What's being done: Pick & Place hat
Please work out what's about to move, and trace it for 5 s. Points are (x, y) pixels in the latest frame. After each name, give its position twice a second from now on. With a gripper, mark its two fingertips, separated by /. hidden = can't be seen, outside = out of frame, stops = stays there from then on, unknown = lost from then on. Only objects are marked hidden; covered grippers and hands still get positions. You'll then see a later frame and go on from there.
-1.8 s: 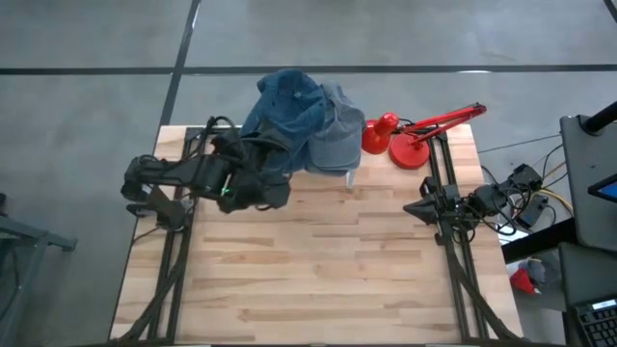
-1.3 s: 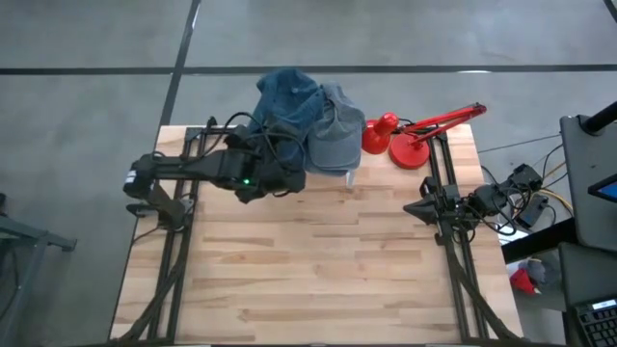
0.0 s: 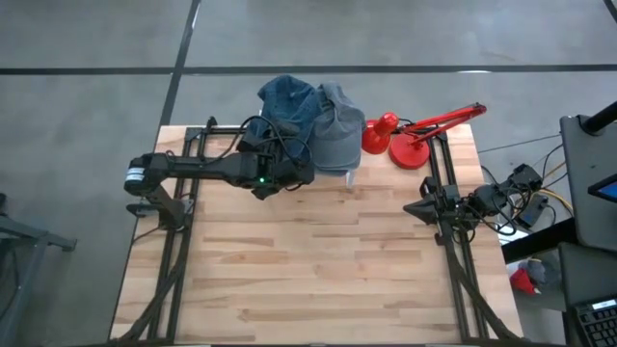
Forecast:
dark blue denim cap: (286, 119) (286, 121) (286, 123) (286, 125) (285, 128) stops
robot's left gripper: (271, 115)/(271, 115) (271, 115)/(271, 115) (273, 120)/(273, 120) (273, 121)/(274, 120) (272, 122)/(274, 118) (265, 111)/(269, 105) (283, 73)/(290, 70) (280, 80)/(287, 78) (278, 93)/(286, 92) (273, 102)/(281, 102) (267, 96)/(273, 95)

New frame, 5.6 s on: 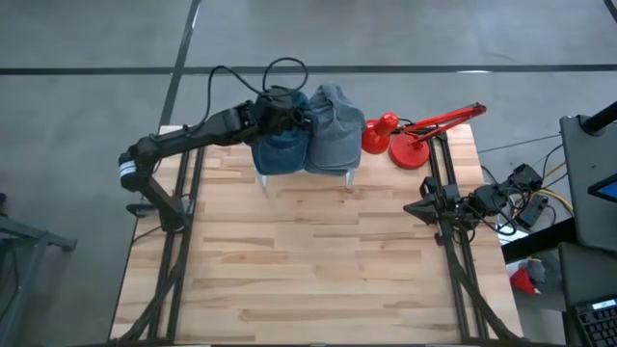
robot's left gripper: (303, 102)/(308, 103) (302, 109)/(307, 110) (294, 110)/(299, 112) (289, 111)/(294, 113) (286, 96)/(291, 98) (258, 125)/(263, 129) (258, 170)/(261, 175) (248, 180)/(251, 185) (234, 166)/(236, 170) (246, 182)/(248, 186) (245, 182)/(247, 186)
robot's right gripper: (405, 208)/(405, 208) (404, 205)/(404, 205) (404, 203)/(404, 203) (404, 203)/(404, 203) (405, 203)/(405, 203) (404, 204)/(404, 204) (404, 204)/(404, 204) (407, 219)/(407, 219) (410, 223)/(410, 223) (412, 229)/(412, 229) (405, 233)/(405, 233)

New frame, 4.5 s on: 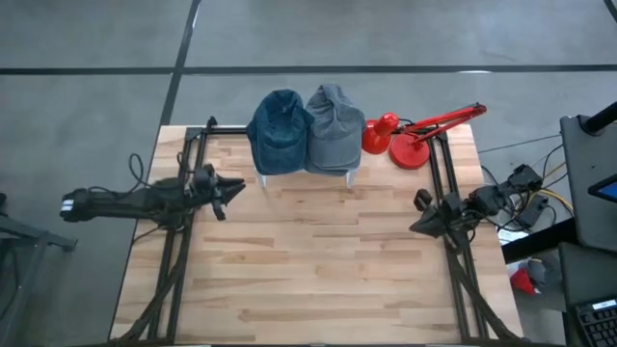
robot's right gripper: (412, 229)/(412, 229) (405, 233)/(405, 233) (402, 229)/(402, 229) (398, 225)/(398, 225) stops

